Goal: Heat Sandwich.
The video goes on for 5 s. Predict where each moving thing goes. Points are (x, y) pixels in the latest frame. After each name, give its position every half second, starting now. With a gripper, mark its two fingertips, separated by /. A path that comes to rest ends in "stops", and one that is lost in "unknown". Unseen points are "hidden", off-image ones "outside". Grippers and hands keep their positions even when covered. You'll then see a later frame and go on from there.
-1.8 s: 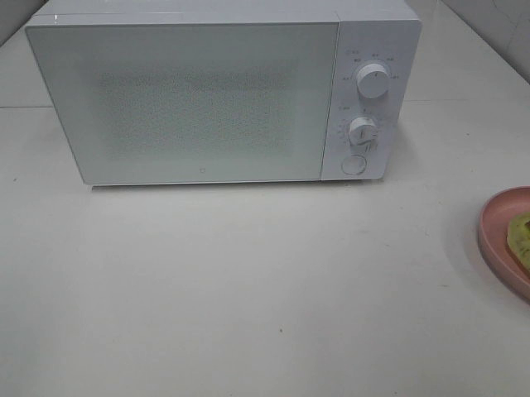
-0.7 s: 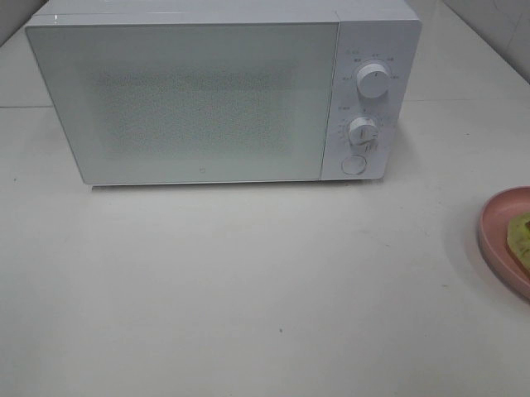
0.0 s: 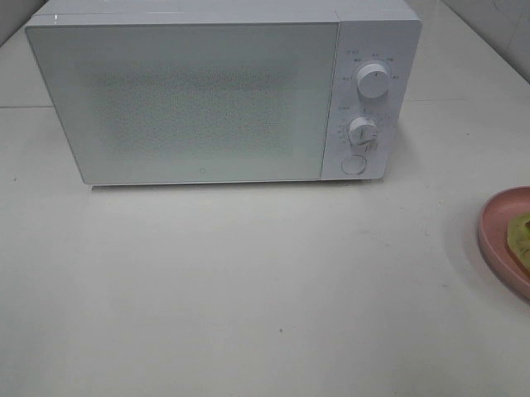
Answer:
black robot gripper: outside outside outside (493, 113)/(497, 117) (485, 140)/(490, 144) (448, 174)/(452, 177) (416, 201)/(419, 205) (410, 200)/(413, 204) (439, 194)/(441, 199) (433, 192)/(435, 197) (426, 198)/(427, 203)

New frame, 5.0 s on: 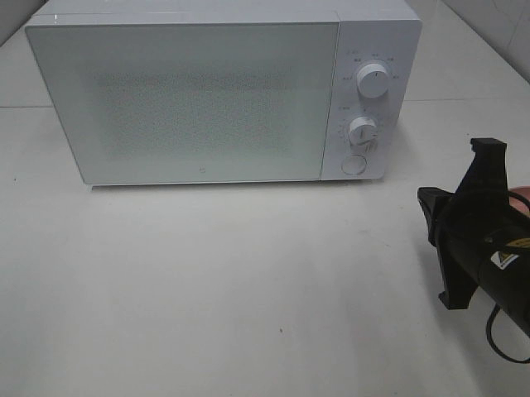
white microwave door: (194, 104) (194, 104) (194, 104) (194, 104) (194, 104) (194, 104) (182, 130) (140, 170) (110, 191) (104, 195) (104, 195)
black robot gripper: (426, 198)/(427, 203) (390, 203)/(392, 208) (372, 184)/(373, 188) (358, 171)/(360, 174) (354, 166)/(356, 169) (353, 164)/(355, 167) (352, 164)/(354, 168) (352, 165)/(354, 168) (352, 164)/(354, 167) (358, 172)/(360, 176) (371, 198)/(372, 202)

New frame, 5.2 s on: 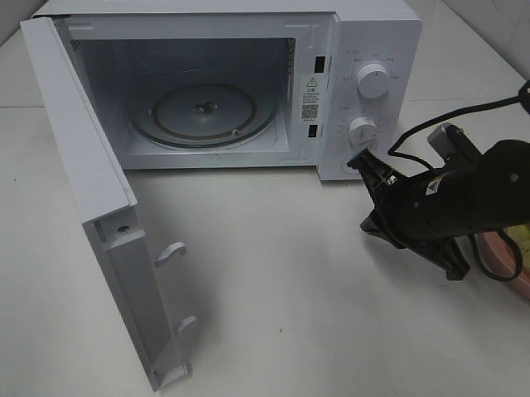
black robot gripper: (377, 211)/(378, 216) (414, 229)/(421, 226) (449, 242)/(463, 229) (475, 235)/(496, 211) (484, 237)/(506, 213) (473, 255)/(504, 229) (458, 271)/(502, 240) (455, 280)/(502, 244) (481, 271)/(498, 253) (487, 268)/(497, 255) (490, 271)/(500, 257)

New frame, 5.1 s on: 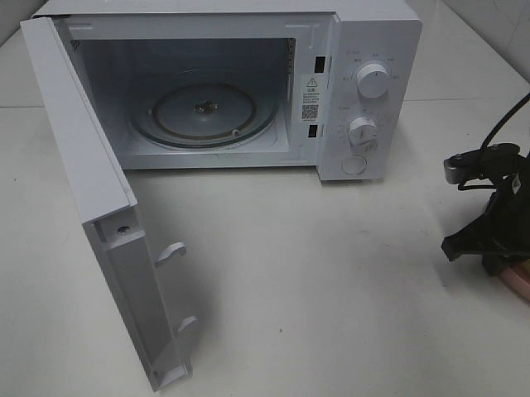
pink plate with sandwich: (528, 246) (528, 243) hidden hidden (519, 226) (483, 230) (443, 231) (384, 214) (341, 202) (321, 197) (319, 183)
black robot gripper: (491, 271)/(500, 257) (503, 271)/(512, 258) (508, 269)/(516, 256) (509, 263)/(517, 251) (494, 255)/(500, 242) (463, 267)/(468, 253) (436, 275)/(439, 259) (400, 265)/(402, 250) (374, 258)/(376, 242) (366, 248)/(367, 232) (373, 225)/(375, 210)

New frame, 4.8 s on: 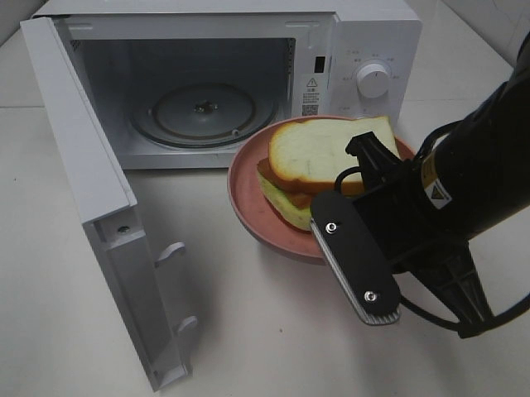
pink plate with sandwich: (323, 188) (313, 177) (304, 184) (275, 174) (247, 165) (219, 156) (209, 143) (201, 131) (197, 122) (200, 112) (200, 106)
black robot gripper: (374, 232)/(377, 217) (371, 214)/(373, 200) (364, 219)/(367, 205) (332, 207)/(334, 194) (299, 195)/(301, 182) (267, 184)/(268, 170) (252, 170)/(254, 158) (238, 157)/(240, 146) (228, 149)/(229, 137) (222, 137)/(224, 127) (219, 131)/(221, 122)

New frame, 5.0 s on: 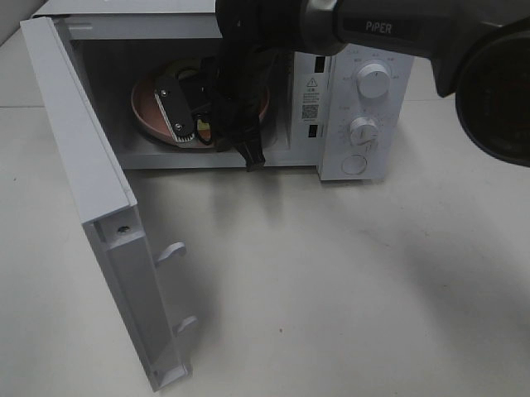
black robot gripper: (219, 131)/(221, 122) (218, 136)/(219, 126) (219, 142)/(219, 122) (222, 150)/(222, 113) (230, 155)/(232, 102) (249, 164)/(253, 96) (271, 174)/(278, 107) (311, 198)/(323, 145) (351, 223)/(368, 183) (420, 239)/(460, 190) outside

